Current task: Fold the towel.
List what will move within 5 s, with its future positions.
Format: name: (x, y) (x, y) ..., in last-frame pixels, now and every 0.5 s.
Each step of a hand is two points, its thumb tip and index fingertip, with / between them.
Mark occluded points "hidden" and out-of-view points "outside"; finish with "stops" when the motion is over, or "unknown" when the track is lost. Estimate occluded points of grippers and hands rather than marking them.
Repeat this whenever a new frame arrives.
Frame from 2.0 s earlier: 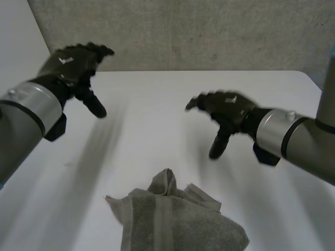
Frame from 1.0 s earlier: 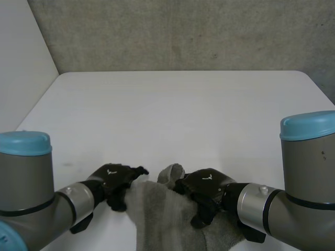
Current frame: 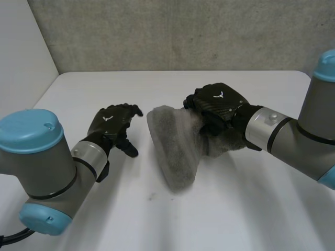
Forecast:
gray towel: (189, 141) (186, 146) (177, 155) (161, 162) (154, 165) (152, 162) (166, 156) (169, 115) (171, 109) (182, 141) (186, 155)
left hand: (135, 154)/(141, 115) (153, 161)/(163, 126) (146, 164)/(154, 143) (118, 160)/(125, 140) (104, 157)/(110, 137) (95, 153)/(100, 136) (90, 138)/(96, 125) (94, 119)/(99, 106) (96, 124)/(101, 109) (93, 142)/(99, 127) (93, 152)/(100, 137)
right hand: (204, 131)/(186, 106) (200, 138)/(180, 109) (202, 149)/(180, 119) (212, 170)/(191, 137) (189, 189)/(165, 149) (167, 178)/(148, 148) (208, 142)/(196, 122) (242, 104)/(231, 87) (252, 110)/(238, 87) (263, 143)/(245, 107) (260, 184)/(232, 145)

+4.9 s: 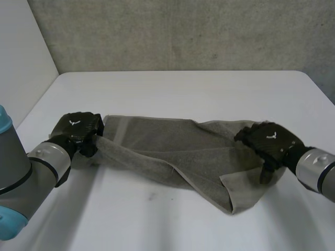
gray towel: (186, 155) (186, 155) (186, 155) (190, 133) (189, 141) (184, 79) (175, 90) (169, 128) (169, 128) (173, 134) (174, 135)
left hand: (93, 151)/(100, 136) (94, 155)/(101, 139) (94, 156)/(101, 140) (89, 145)/(96, 128) (93, 140)/(101, 124) (83, 67)/(87, 52) (90, 96)/(94, 82) (93, 150)/(100, 137) (89, 152)/(96, 138) stops
right hand: (264, 181)/(236, 139) (245, 196)/(218, 170) (241, 204)/(216, 186) (285, 121)/(273, 107) (284, 119)/(273, 106) (282, 66)/(274, 51) (266, 108)/(253, 90) (258, 164)/(241, 141) (268, 167)/(247, 130) (271, 167)/(251, 128) (269, 173)/(252, 144)

